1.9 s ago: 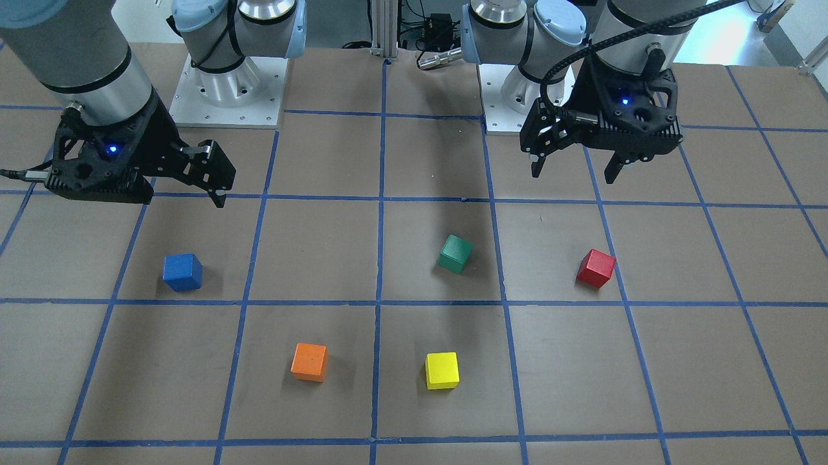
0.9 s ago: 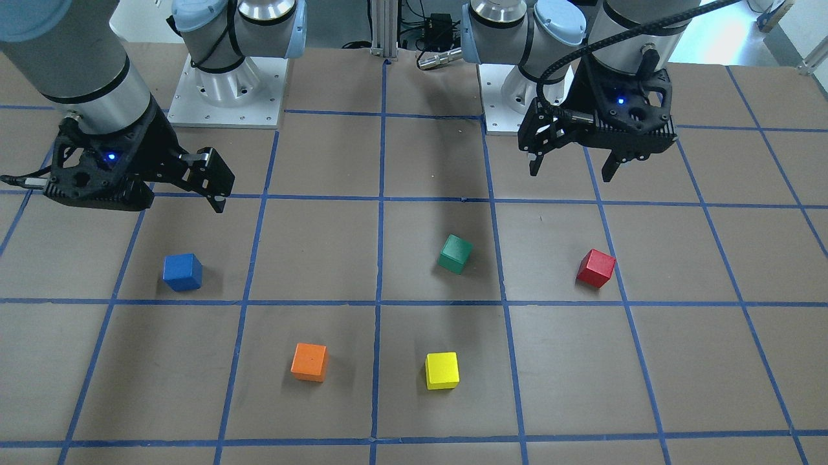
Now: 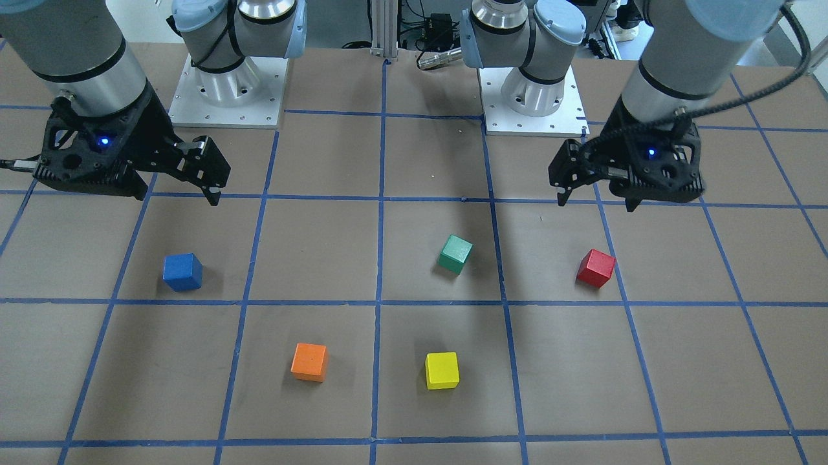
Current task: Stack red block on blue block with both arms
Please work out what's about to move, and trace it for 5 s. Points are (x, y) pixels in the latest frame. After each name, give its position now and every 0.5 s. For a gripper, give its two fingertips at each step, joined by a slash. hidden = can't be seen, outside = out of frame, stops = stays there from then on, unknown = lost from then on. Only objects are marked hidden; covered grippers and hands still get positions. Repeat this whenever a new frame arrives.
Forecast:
red block: (596, 267) (596, 267) (596, 267) (596, 267) (589, 269) (563, 272) (537, 274) hidden hidden hidden (379, 296)
robot's left gripper: (623, 205)/(561, 199) (636, 249)/(584, 239) (622, 264)/(578, 246) (621, 273)/(579, 256) (614, 281)/(578, 268) (604, 283)/(577, 275) (544, 283)/(516, 276) (468, 286)/(438, 283) (414, 291)/(386, 290) (399, 293)/(371, 292) (414, 298)/(366, 296)
robot's right gripper: (215, 201)/(148, 196) (213, 200)/(146, 194) (212, 198)/(145, 191) (206, 197)/(138, 190) (206, 197)/(138, 190) (199, 197)/(130, 189) (195, 198)/(126, 189) (183, 202)/(113, 191) (161, 205)/(92, 192) (164, 206)/(95, 194) (173, 208)/(106, 196)

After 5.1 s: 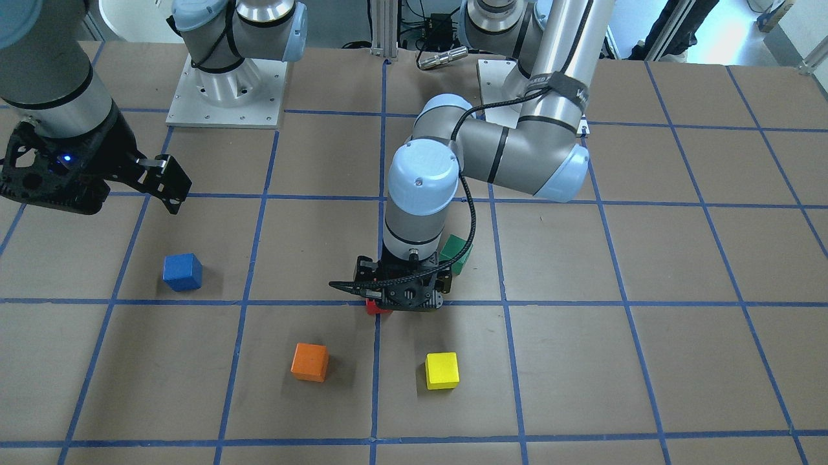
red block: (379, 296) (379, 296) (379, 296) (379, 296) (379, 296) (379, 296) (379, 296) (379, 296) (375, 294) (370, 292) (309, 285)
robot's left gripper: (426, 299)/(375, 296) (529, 255)/(469, 241) (584, 173)/(520, 158) (589, 166)/(524, 157) stops
robot's right gripper: (175, 208)/(109, 197) (181, 214)/(117, 203) (207, 257)/(143, 248) (285, 302)/(226, 303) (357, 311)/(304, 317) (386, 307)/(337, 313) (397, 299)/(350, 305) (402, 293)/(358, 299) (393, 291)/(361, 295) (388, 294)/(360, 298) (321, 289)/(289, 289)

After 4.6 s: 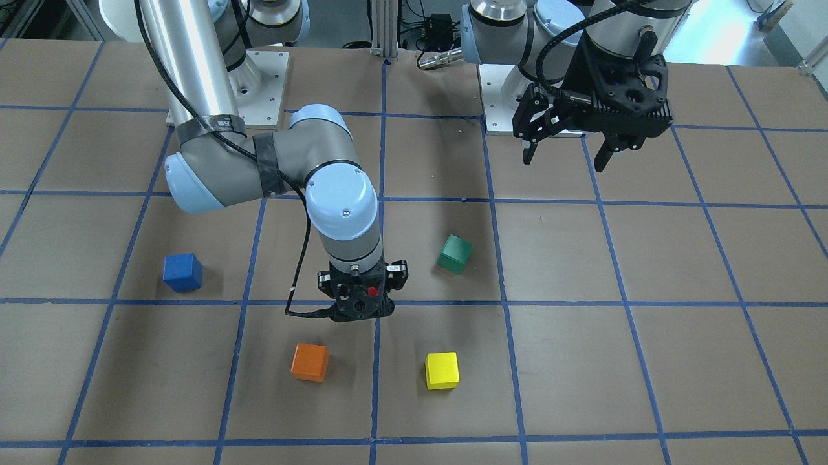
red block: (369, 292) (294, 284) (219, 276) (164, 268) (157, 262) (158, 260) (162, 261) (167, 262) stops
robot's right gripper: (383, 294)/(354, 297) (298, 289)/(266, 288) (211, 268)/(178, 267) (180, 263)/(149, 265) (170, 257)/(140, 262) (177, 253)/(147, 258) (180, 256)/(150, 261) (185, 258)/(156, 262) (187, 259)/(158, 264) (190, 258)/(150, 263) (184, 253)/(132, 260)

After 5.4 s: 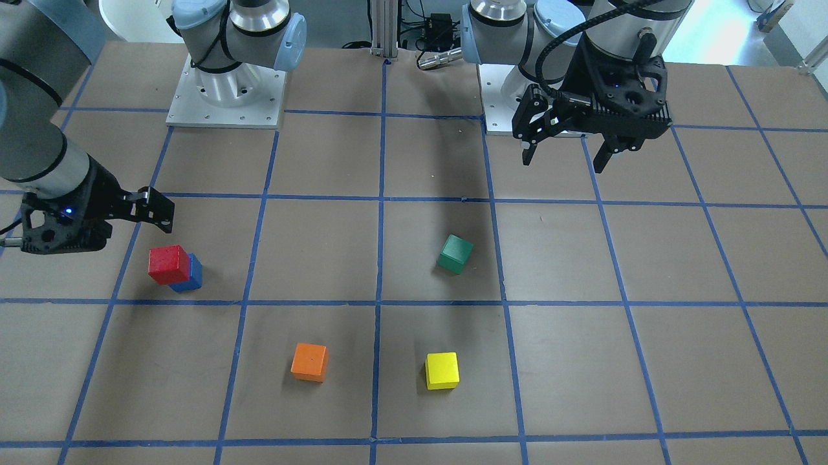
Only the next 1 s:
robot's right gripper: (169, 229)/(113, 233) (196, 207)/(135, 204) (210, 197)/(148, 193)

